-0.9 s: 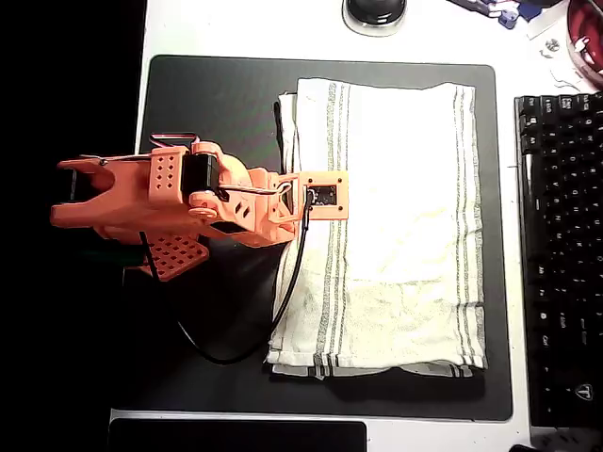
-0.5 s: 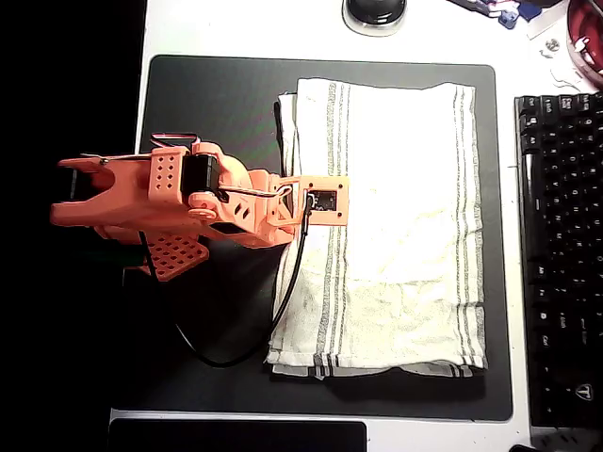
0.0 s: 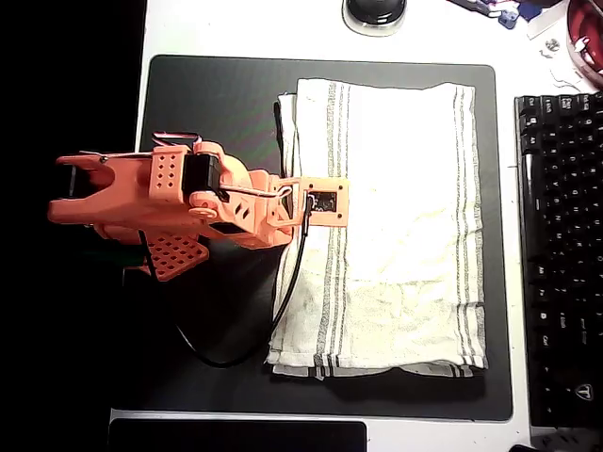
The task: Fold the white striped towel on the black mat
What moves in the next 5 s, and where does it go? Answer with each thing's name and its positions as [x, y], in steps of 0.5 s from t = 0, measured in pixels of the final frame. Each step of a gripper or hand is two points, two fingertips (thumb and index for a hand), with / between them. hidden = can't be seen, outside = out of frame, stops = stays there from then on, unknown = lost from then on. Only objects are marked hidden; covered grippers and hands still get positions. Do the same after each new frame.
white striped towel: [379, 229] [379, 229] [379, 229] [379, 229] [379, 229] [379, 229] [383, 227] [384, 252] [381, 283] [379, 294] [379, 295]
orange robot gripper: [285, 235]/[285, 228] [301, 212]/[301, 203] [347, 157]/[334, 118] [375, 112]/[358, 72] [376, 106]/[363, 71] [377, 101]/[374, 91] [390, 101]/[388, 92] [396, 170]/[397, 161] [377, 282]/[381, 273] [357, 305]/[359, 286] [346, 270]/[342, 234]
human hand: outside outside [9, 421]/[30, 406] [62, 379]/[88, 331] [90, 372]/[122, 329] [87, 384]/[117, 343] outside outside outside outside outside

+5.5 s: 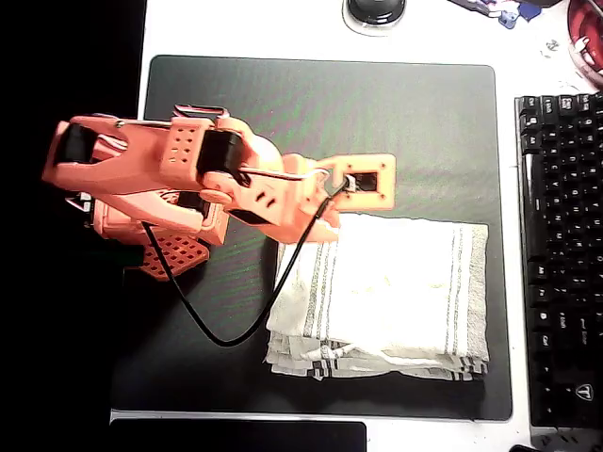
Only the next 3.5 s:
orange robot gripper: [335, 234]/[326, 182] [297, 235]/[294, 199] [281, 237]/[281, 210] [281, 238]/[281, 214] stops

